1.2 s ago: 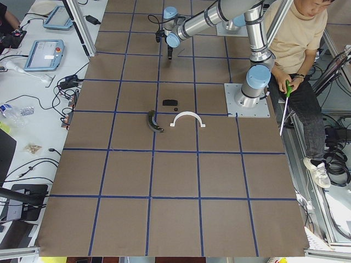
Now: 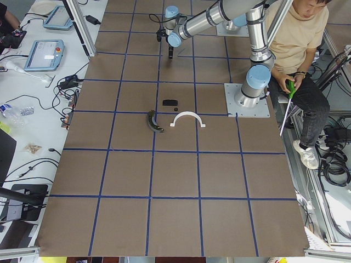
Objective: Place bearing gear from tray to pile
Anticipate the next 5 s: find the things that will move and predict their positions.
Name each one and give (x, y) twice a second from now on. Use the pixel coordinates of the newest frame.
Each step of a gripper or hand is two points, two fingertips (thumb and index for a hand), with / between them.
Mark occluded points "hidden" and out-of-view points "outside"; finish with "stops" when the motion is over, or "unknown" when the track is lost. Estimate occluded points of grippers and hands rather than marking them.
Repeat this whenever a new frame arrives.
small black bearing gear: (171, 58) (171, 58) (170, 57) (171, 57) (173, 62) (174, 76) (173, 93) (168, 101) (165, 107) stops
human hand on the left: (293, 81)/(290, 92) (304, 38)/(309, 41) (299, 26)/(306, 25) (295, 19)/(302, 16) outside outside outside outside outside outside outside
robot's left gripper: (171, 59)/(171, 53) (171, 59)/(171, 53) (171, 58)/(171, 54) (170, 57)/(170, 54) (173, 60)/(173, 58) (176, 78)/(177, 76) (174, 95)/(174, 92) (168, 102)/(169, 99) (166, 109)/(166, 106) (167, 112)/(167, 109) (166, 113)/(167, 102)

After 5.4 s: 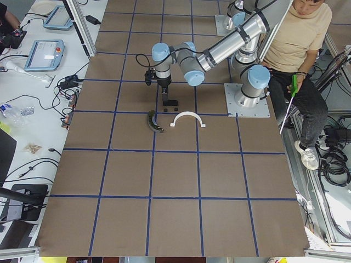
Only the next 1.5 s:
robot's left gripper: (167, 102)/(167, 91) (169, 66)/(168, 55) (173, 45)/(172, 35) (173, 43)/(172, 33)

